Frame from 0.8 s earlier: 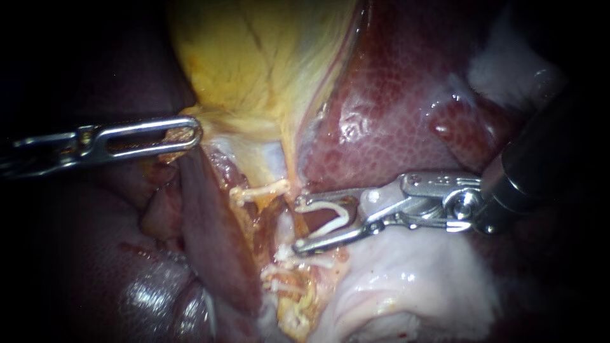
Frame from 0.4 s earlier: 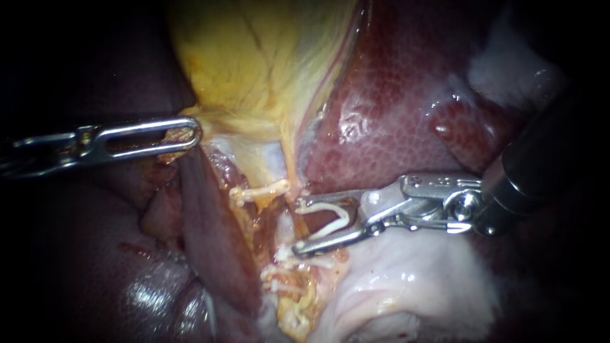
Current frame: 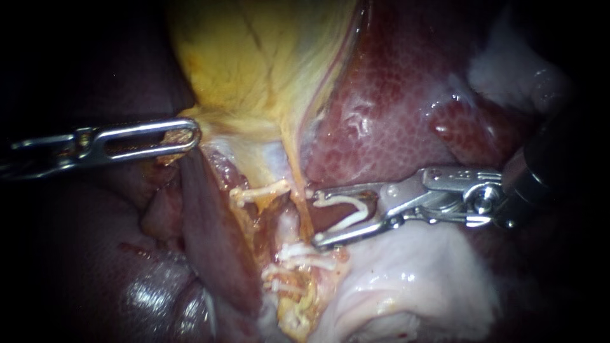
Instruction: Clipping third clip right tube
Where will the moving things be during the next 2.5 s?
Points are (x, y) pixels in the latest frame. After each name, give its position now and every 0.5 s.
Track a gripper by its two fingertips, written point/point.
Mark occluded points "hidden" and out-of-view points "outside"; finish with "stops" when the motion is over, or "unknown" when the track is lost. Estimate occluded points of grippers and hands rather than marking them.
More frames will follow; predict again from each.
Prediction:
white surgical clip: (342, 216) (326, 211) (307, 233) (303, 230) (299, 227) (295, 225)
right gripper: (308, 194)/(314, 242) (296, 190)/(296, 234) (280, 215)/(277, 260) (276, 218)/(273, 251) (273, 221)/(269, 242) (270, 224)/(265, 235)

